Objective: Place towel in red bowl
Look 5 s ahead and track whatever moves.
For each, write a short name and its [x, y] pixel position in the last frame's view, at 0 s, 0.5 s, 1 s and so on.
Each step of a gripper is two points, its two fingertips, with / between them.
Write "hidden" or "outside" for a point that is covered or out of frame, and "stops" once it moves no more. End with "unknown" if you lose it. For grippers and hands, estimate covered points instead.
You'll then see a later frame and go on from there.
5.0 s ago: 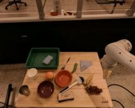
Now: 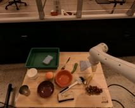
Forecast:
robot's right gripper: [93, 72]/[89, 60] [93, 71]/[88, 60] [92, 71]/[87, 59] [91, 71]/[86, 59] [91, 71]/[86, 60] [91, 71]/[87, 60] [91, 72]/[87, 61] [91, 71]/[87, 61] [89, 72]/[84, 61] [87, 71]/[83, 63] [86, 69]/[84, 66]

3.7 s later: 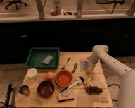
grey folded towel: [85, 65] [85, 65] [85, 66] [84, 67] [82, 68] [80, 68] [78, 69] [77, 70] [75, 71] [73, 72] [71, 73]
robot's right gripper: [91, 72]/[87, 61] [89, 72]/[84, 62] [87, 71]/[83, 64] [85, 68]/[85, 67] [87, 68]/[86, 67] [88, 66]/[87, 65] [87, 66]/[86, 64] [85, 65]/[84, 64] [81, 66]/[80, 65] [78, 68]/[77, 67] [74, 70]/[73, 69]

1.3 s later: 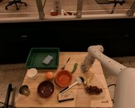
grey folded towel: [85, 66] [83, 67] [81, 68] [79, 69] [77, 70] [76, 71] [74, 72] [72, 72] [70, 73] [68, 74] [66, 75]
robot's right gripper: [86, 69]/[84, 66] [86, 68]/[85, 67] [87, 67]/[87, 65] [87, 66]/[86, 64] [86, 65]/[85, 64] [83, 66]/[83, 65] [80, 67]/[79, 66] [76, 69]/[75, 68] [73, 71]/[72, 70] [70, 73]/[69, 72] [68, 75]/[67, 74]

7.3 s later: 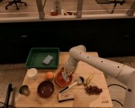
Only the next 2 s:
robot's right gripper: [67, 76]/[65, 75] [67, 76]/[65, 75] [67, 76]/[65, 75] [70, 79]/[61, 73] [72, 79]/[59, 72]

